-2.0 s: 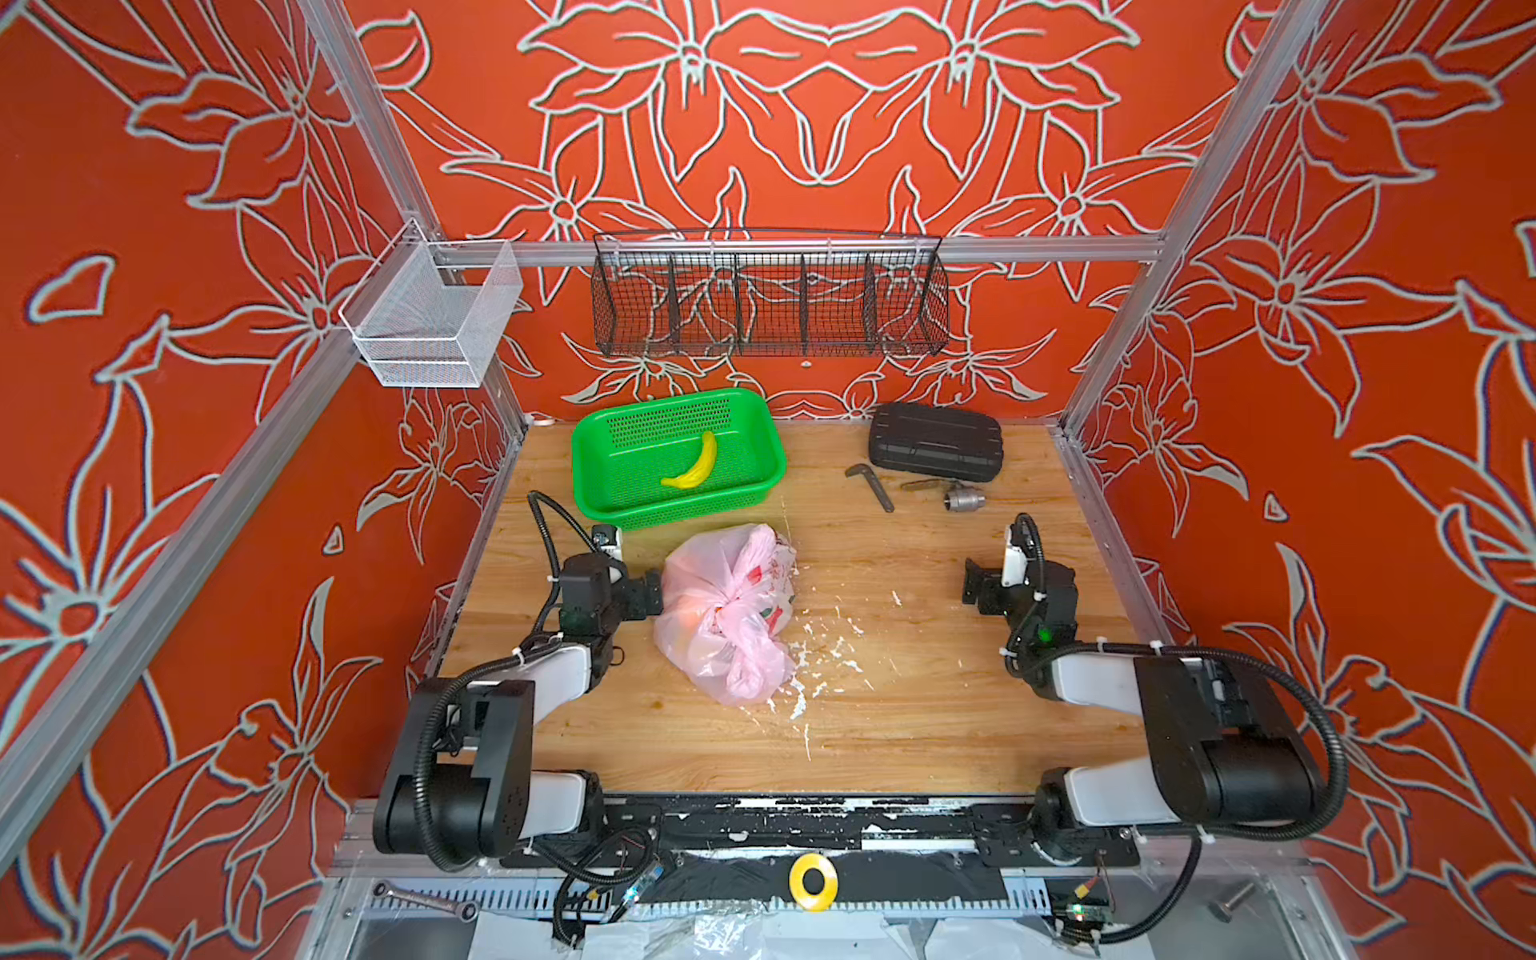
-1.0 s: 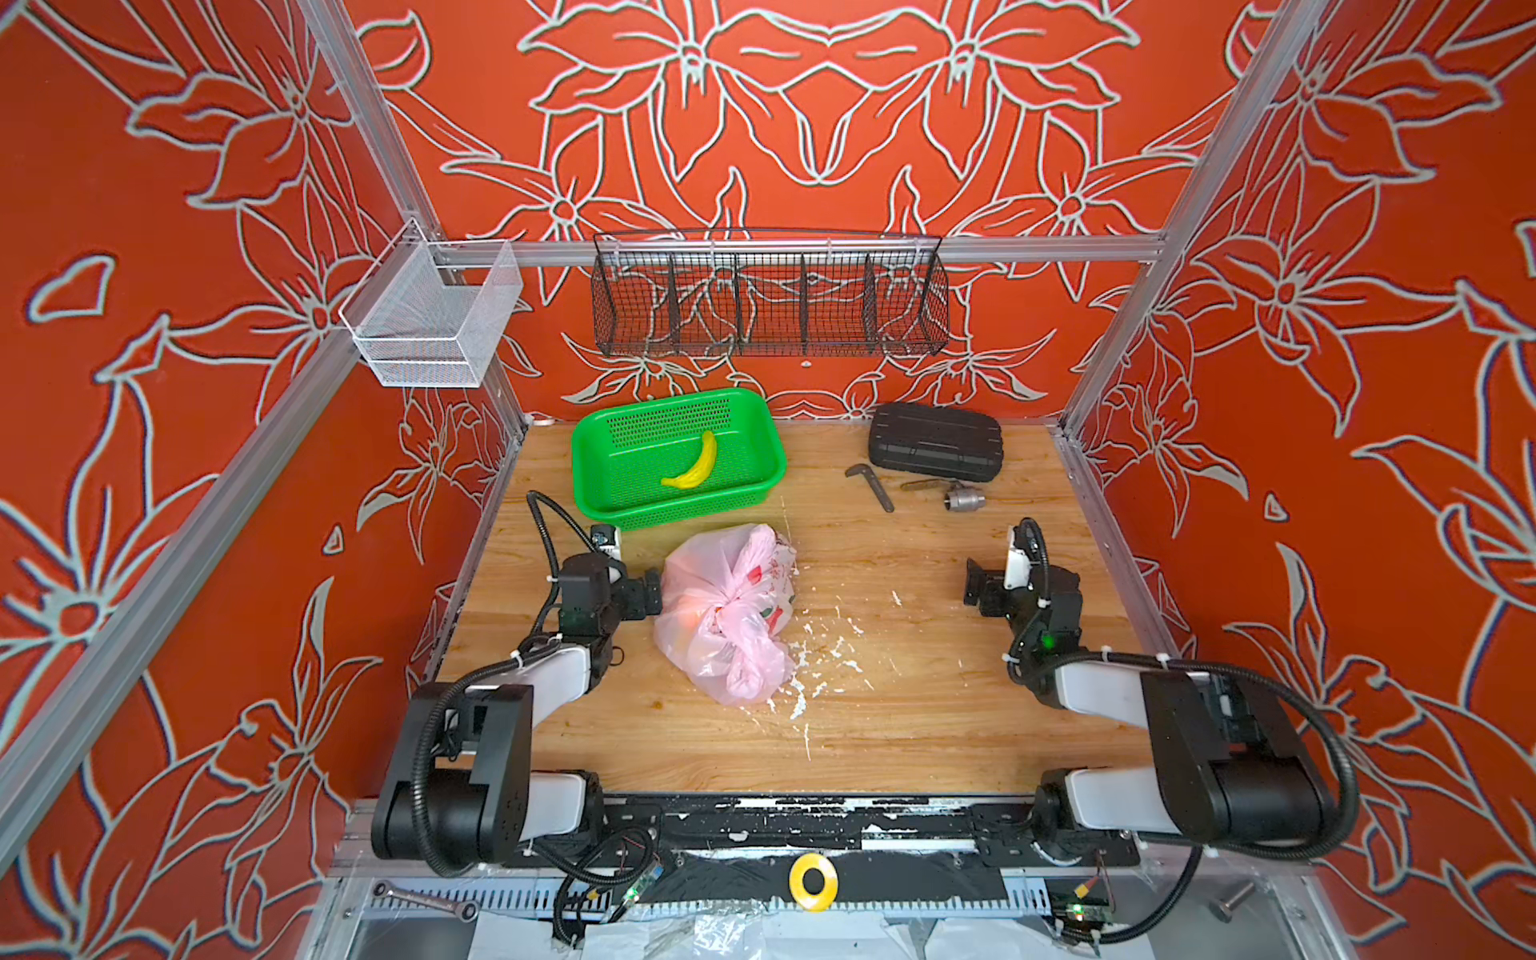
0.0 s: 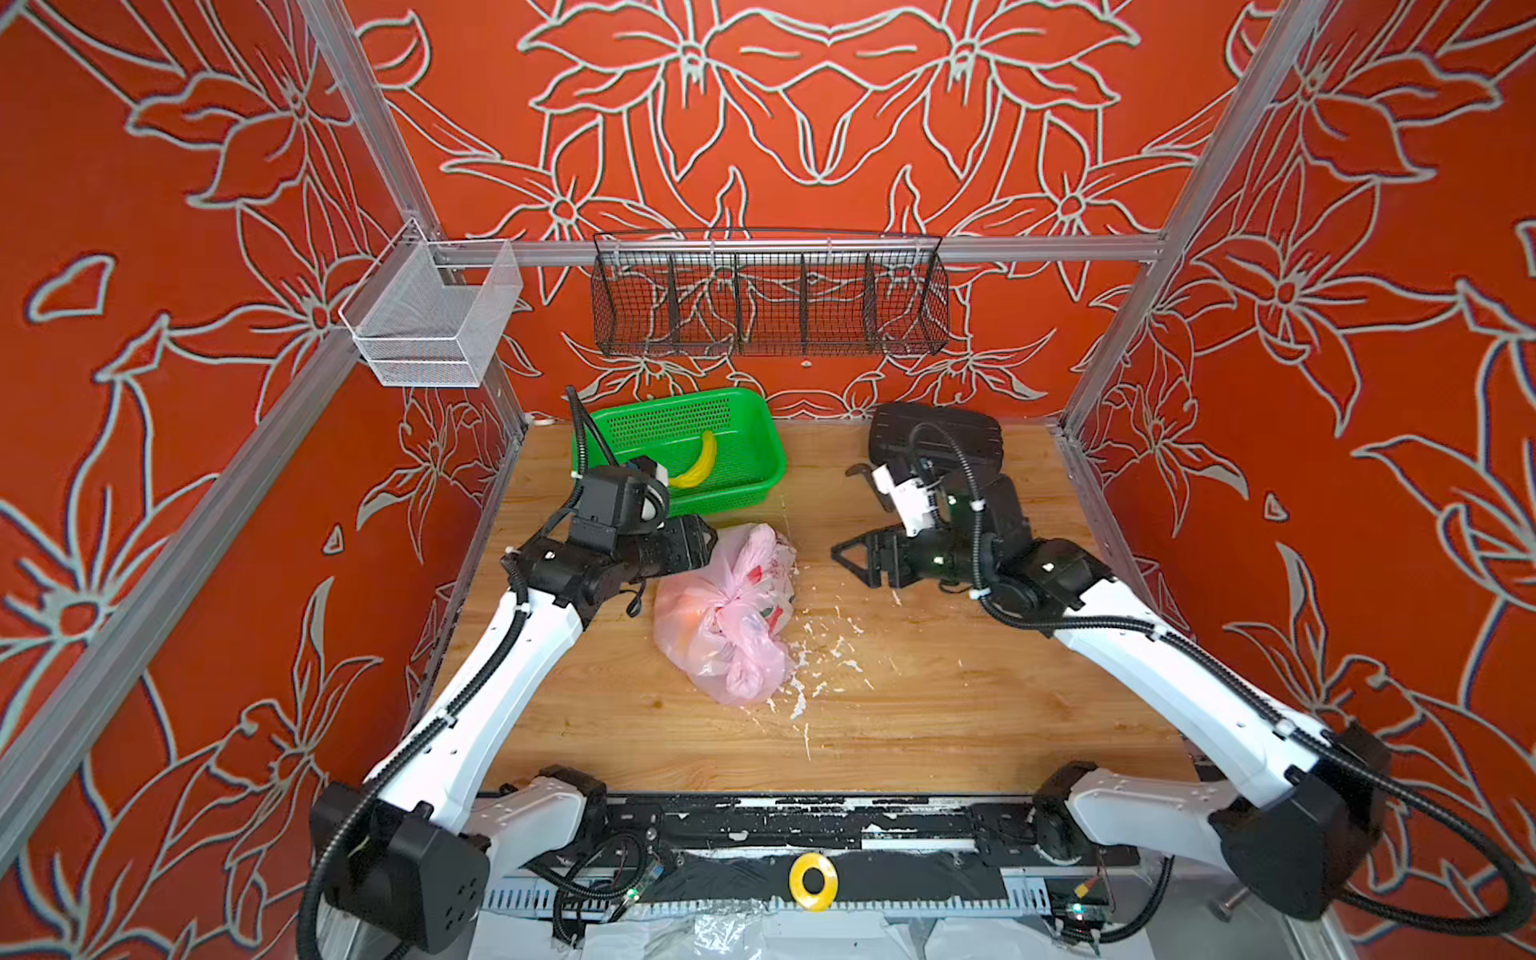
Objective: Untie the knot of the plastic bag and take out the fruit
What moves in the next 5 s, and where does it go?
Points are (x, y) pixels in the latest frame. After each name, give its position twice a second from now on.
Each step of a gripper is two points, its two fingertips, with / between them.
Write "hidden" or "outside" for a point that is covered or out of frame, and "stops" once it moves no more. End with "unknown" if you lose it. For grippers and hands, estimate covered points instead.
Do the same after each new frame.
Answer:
pink plastic bag: (727, 610) (727, 610) (727, 610) (732, 612) (763, 614) (768, 614) (770, 617) (770, 614) stops
left gripper: (710, 562)/(713, 528) (737, 588)/(734, 554) (722, 588)/(730, 578) (715, 590)/(725, 581) (698, 581)/(703, 569) (725, 595)/(734, 557) (763, 610)/(780, 578) (751, 602)/(761, 588) (694, 586)/(696, 569) (689, 591)/(689, 575) (682, 595)/(682, 581)
right gripper: (869, 583)/(833, 552) (768, 641)/(742, 617) (763, 624)/(754, 607) (775, 624)/(768, 610) (850, 607)/(845, 588) (847, 634)/(816, 595) (818, 629)/(802, 605) (823, 612)/(814, 593) (907, 658)/(883, 605) (845, 576)/(808, 533) (773, 559)/(744, 540)

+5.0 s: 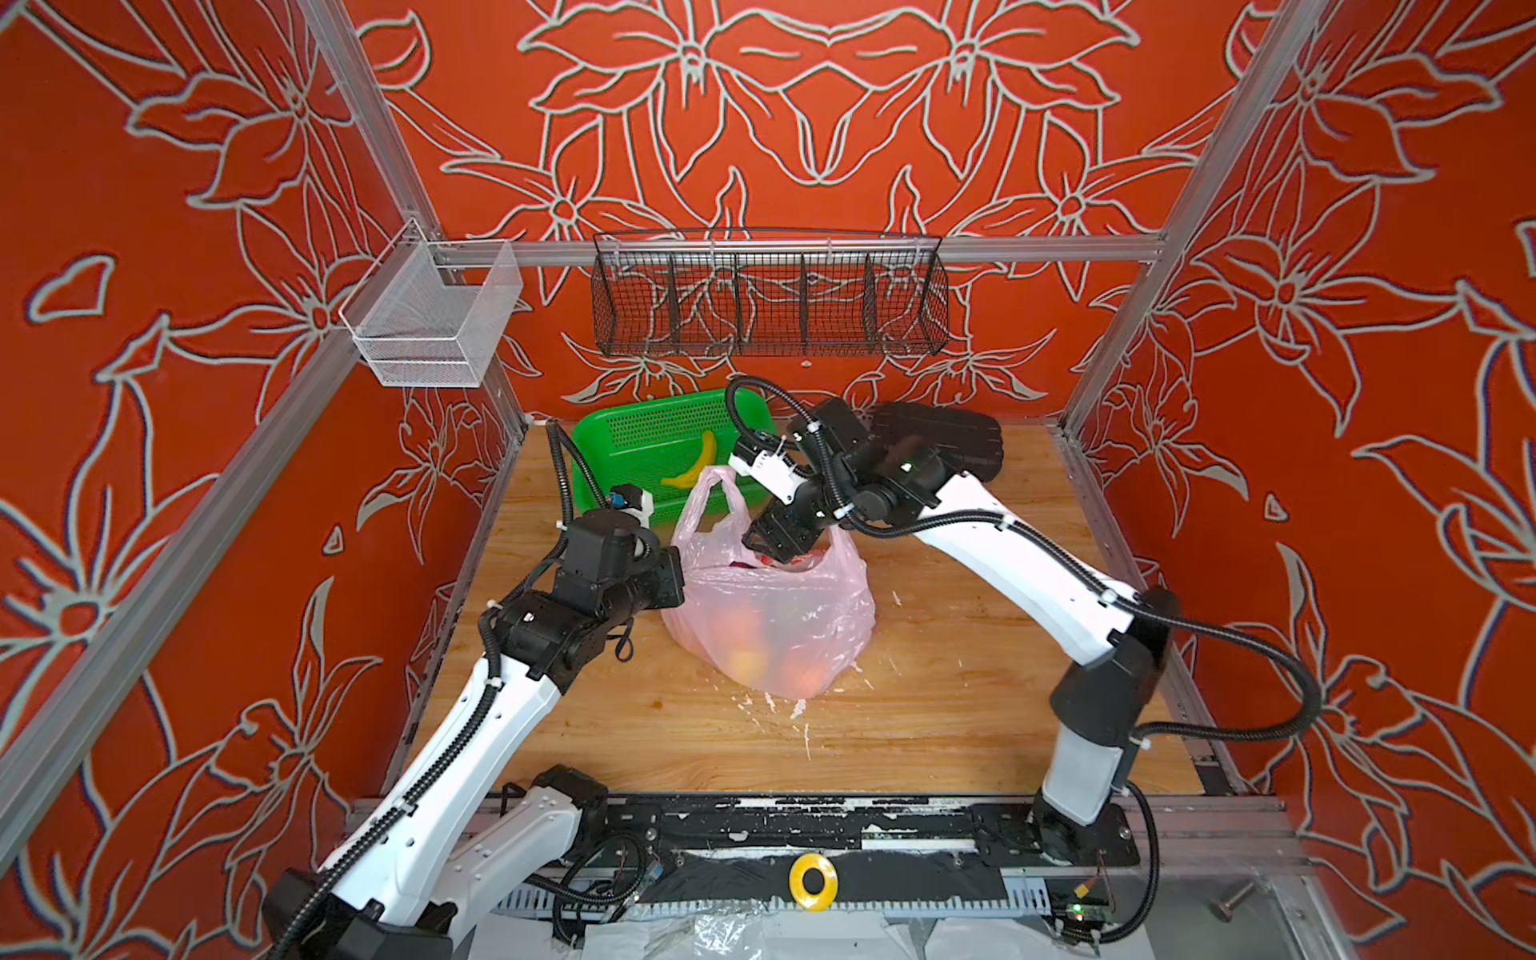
pink plastic bag: (768, 602) (769, 598) (772, 594) (804, 578) stops
orange: hidden hidden hidden (783, 541) (787, 538) (787, 538) (787, 538) hidden hidden (770, 571) (770, 572)
yellow lemon: (746, 662) (746, 661) (744, 658) hidden hidden hidden hidden hidden hidden (761, 593) (762, 597)
red and green dragon fruit: hidden hidden (751, 571) (821, 558) (822, 554) (818, 554) (818, 554) hidden hidden (826, 557) (823, 564)
left gripper: (682, 595)/(682, 581) (680, 595)/(680, 581) (677, 595)/(677, 581) (702, 588)/(707, 555) (752, 583)/(756, 552) (776, 560)/(779, 531) (776, 561)/(778, 537) (741, 611)/(743, 594) (730, 610)/(733, 586) (757, 558)/(762, 527) (788, 537)/(793, 517)
right gripper: (773, 559)/(744, 540) (768, 568)/(745, 554) (796, 543)/(782, 518) (845, 518)/(840, 490) (836, 520)/(830, 491) (829, 530)/(817, 496) (832, 527)/(819, 495) (851, 504)/(844, 481) (867, 496)/(856, 471) (864, 512)/(833, 481) (851, 544)/(826, 527)

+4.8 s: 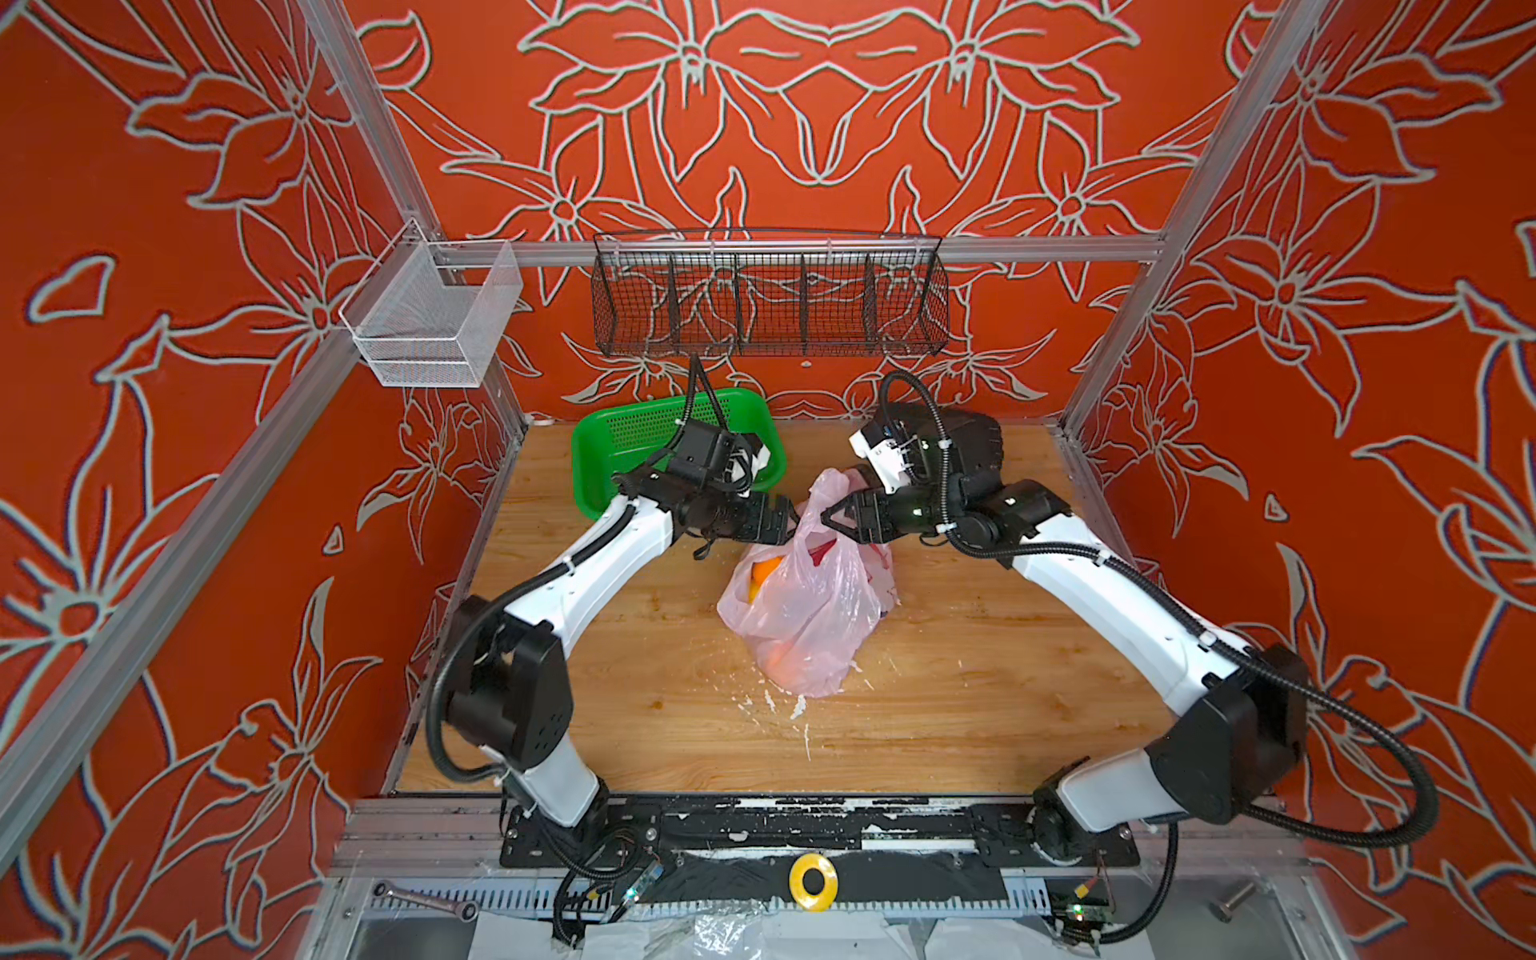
orange: (770, 571) (769, 574) (766, 574) (774, 574) (777, 574) (771, 574) (767, 572) (766, 571) (773, 557) (801, 510) (809, 485)
red and green dragon fruit: (826, 557) (819, 577) (814, 588) (816, 586) (814, 588) hidden hidden hidden hidden (815, 570) (817, 566)
left gripper: (792, 538)/(794, 511) (781, 531)/(791, 520) (777, 517)/(789, 508) (767, 525)/(777, 500) (770, 574)/(777, 551) (748, 589)/(757, 576) (738, 595)/(746, 584) (733, 600)/(741, 590) (733, 599)/(740, 589) (734, 586)/(751, 556) (788, 545)/(776, 497)
right gripper: (857, 540)/(821, 516) (848, 587)/(835, 575) (860, 716)/(844, 696) (872, 688)/(836, 654) (834, 617)/(806, 581) (807, 609)/(783, 575) (788, 601)/(771, 570) (779, 593)/(767, 564) (789, 585)/(772, 556) (818, 550)/(796, 520) (834, 523)/(808, 495)

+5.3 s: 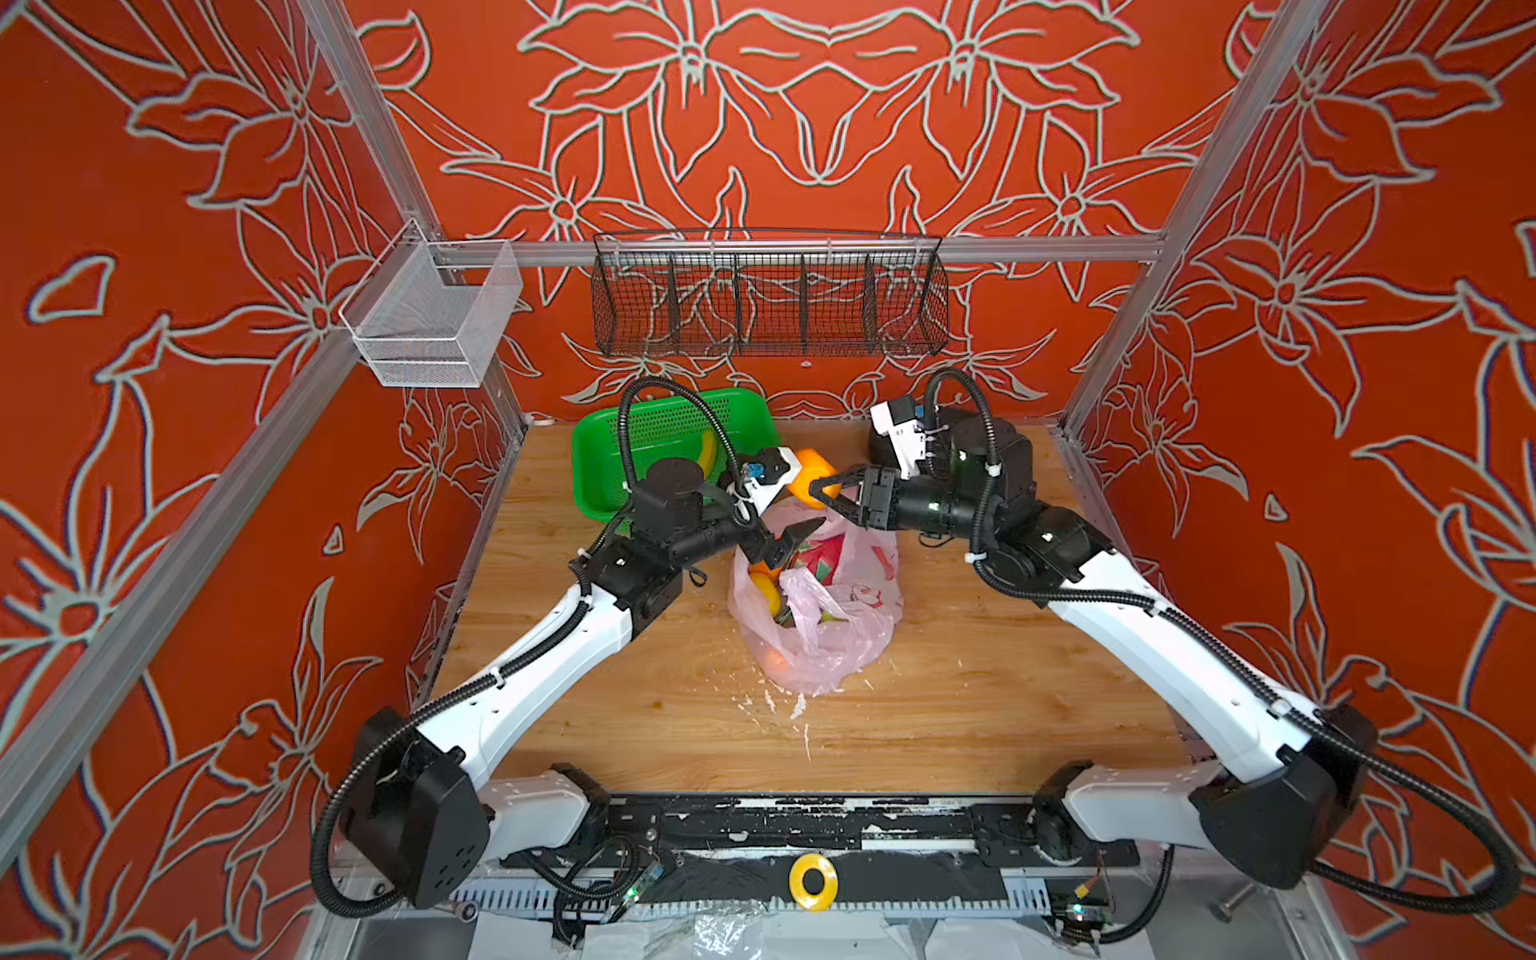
orange: (811, 475) (811, 472) (811, 468) (754, 401) (697, 444) (709, 482) (715, 493) stops
left gripper: (821, 521)/(790, 466) (819, 508)/(794, 458) (816, 496)/(799, 450) (763, 427)/(746, 382) (709, 461)/(694, 440) (728, 484)/(686, 491) (738, 484)/(692, 486) (730, 458)/(718, 430) (744, 523)/(739, 496) (759, 588)/(760, 562) (757, 632)/(762, 613)
right gripper: (840, 511)/(811, 485) (843, 511)/(815, 485) (847, 511)/(818, 485) (914, 528)/(874, 473) (916, 542)/(877, 486) (925, 550)/(884, 492) (924, 552)/(885, 496) (912, 554)/(871, 506) (879, 612)/(845, 574) (846, 669)/(820, 641) (820, 681)/(798, 655)

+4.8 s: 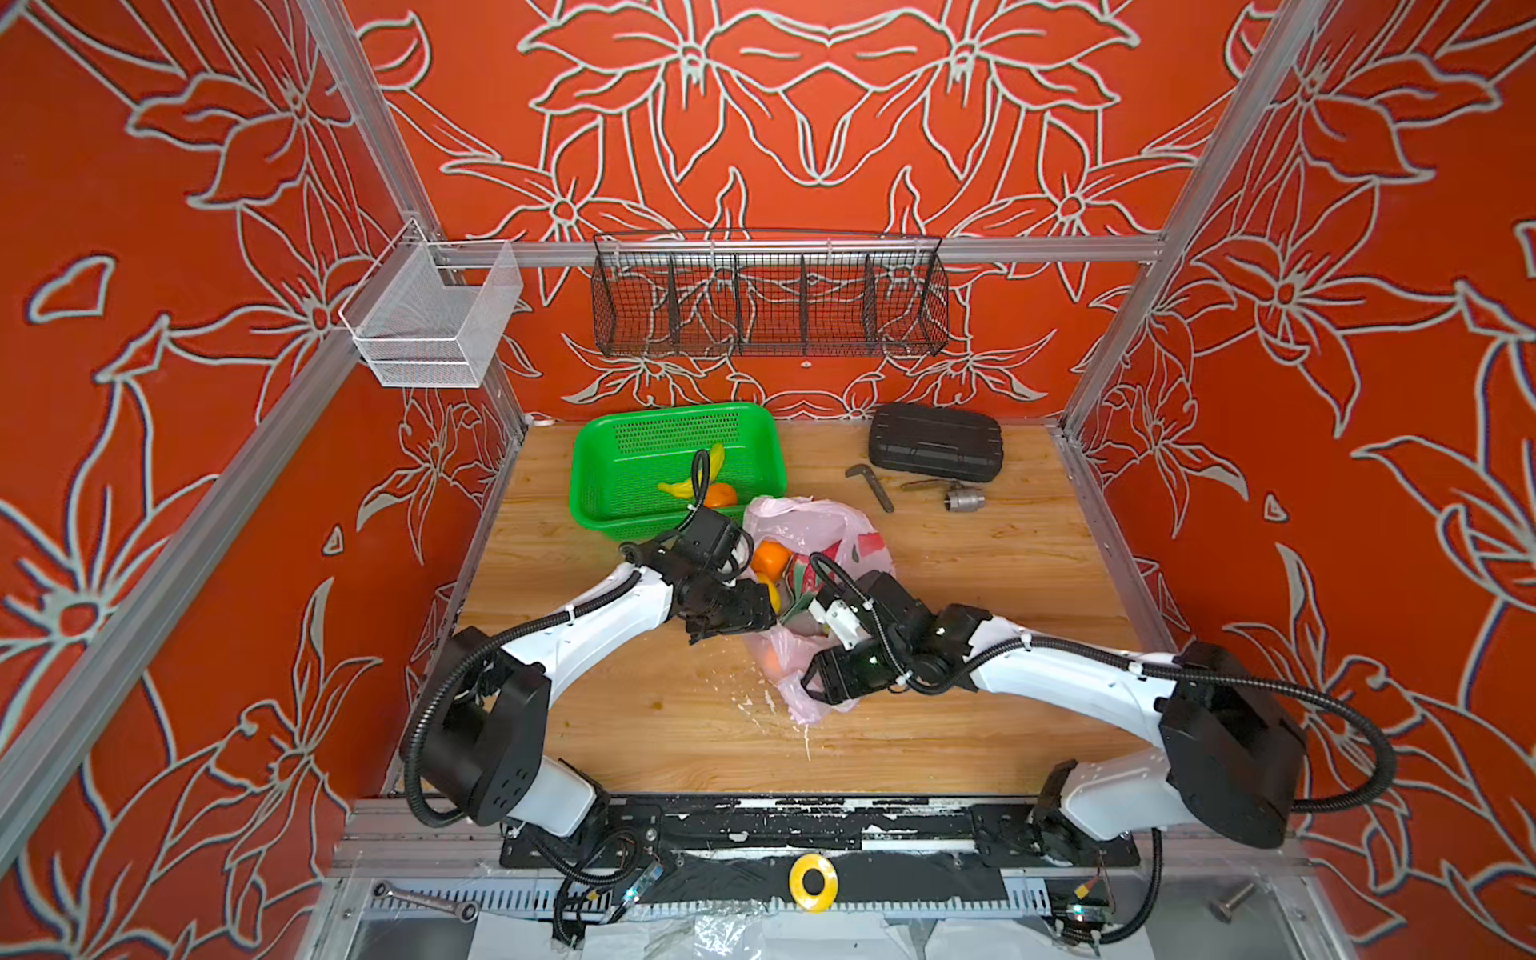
left gripper: (768, 626)/(773, 602) (739, 641)/(746, 629) (727, 636)/(734, 624) (718, 636)/(722, 624) (717, 636)/(722, 624) (716, 632)/(722, 620) (711, 631)/(719, 619) (710, 631)/(718, 619) (710, 631)/(718, 619) (710, 629)/(718, 617) (720, 621)/(727, 603)
right gripper: (826, 703)/(804, 682) (811, 648)/(790, 614) (790, 643)/(768, 610) (826, 644)/(780, 601) (771, 586)/(744, 557) (772, 628)/(750, 603) (752, 615)/(736, 585) (741, 608)/(728, 576) (749, 607)/(736, 576) (763, 600)/(745, 567) (785, 598)/(758, 558)

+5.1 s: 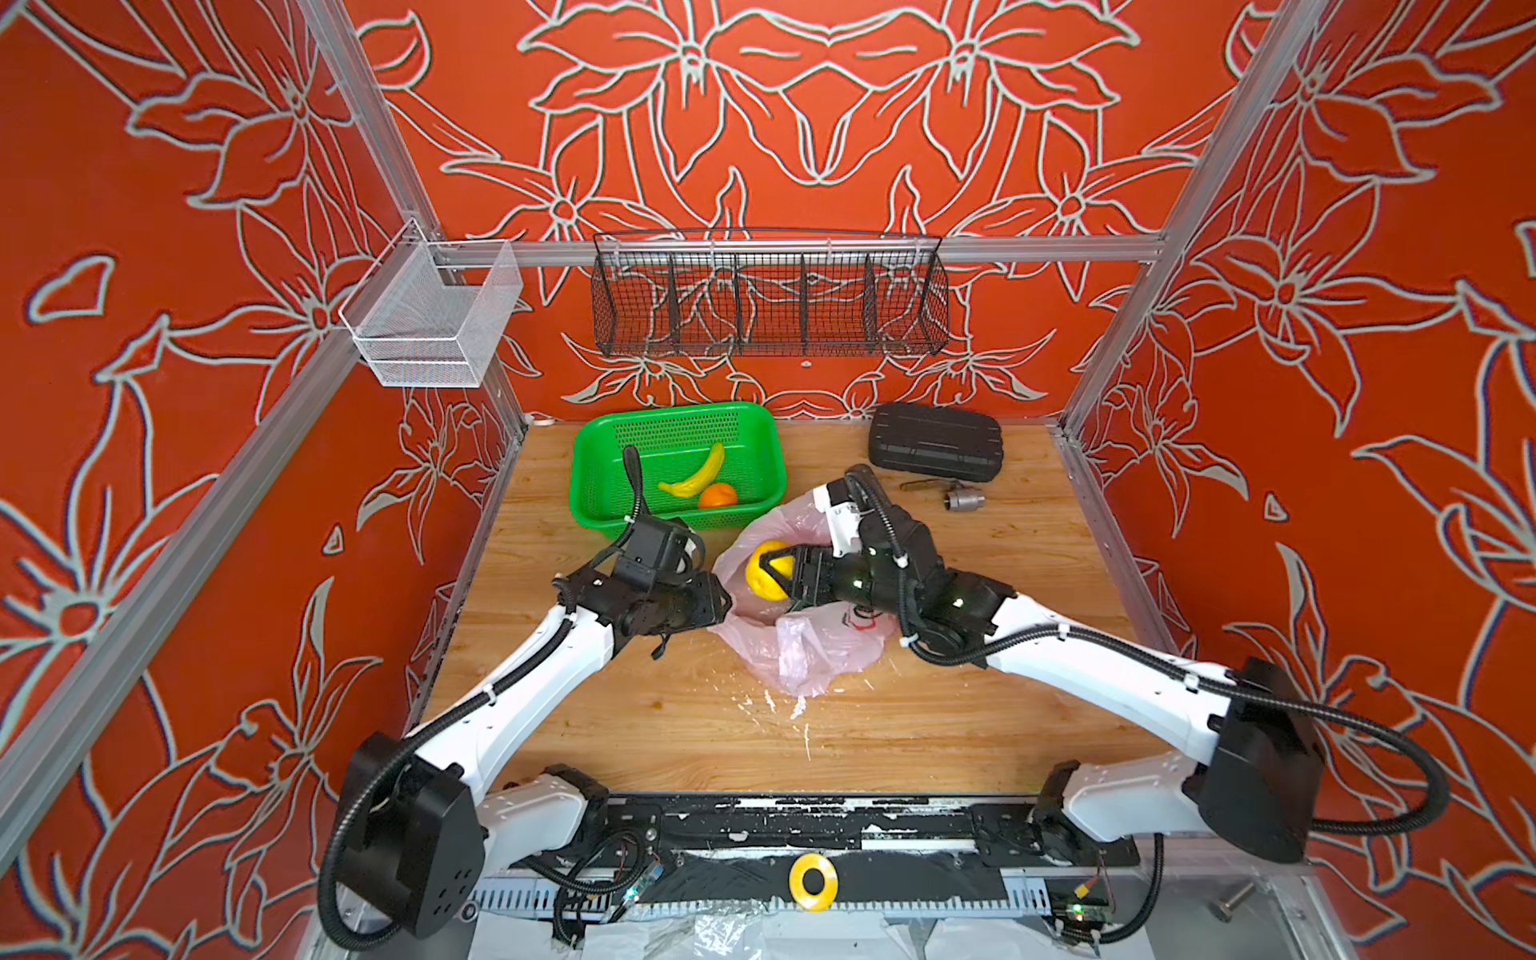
yellow lemon: (770, 571) (811, 497) (814, 489) (816, 487) (818, 487) (754, 434) (673, 464) (641, 487) (641, 506) stops
left gripper: (722, 619)/(730, 600) (727, 588)/(756, 540) (815, 538)/(782, 474) (833, 514)/(809, 461) (838, 509)/(818, 463) (773, 456)/(751, 410) (690, 471)/(671, 448) (660, 487)/(632, 481) (665, 502)/(622, 511) (667, 502)/(619, 516) (689, 488)/(691, 456)
right gripper: (790, 598)/(761, 557) (840, 514)/(809, 482) (845, 504)/(814, 470) (850, 502)/(821, 468) (854, 502)/(830, 461) (898, 521)/(857, 468) (896, 535)/(855, 482) (899, 542)/(858, 490) (905, 545)/(864, 494) (907, 550)/(866, 497) (877, 564)/(836, 521)

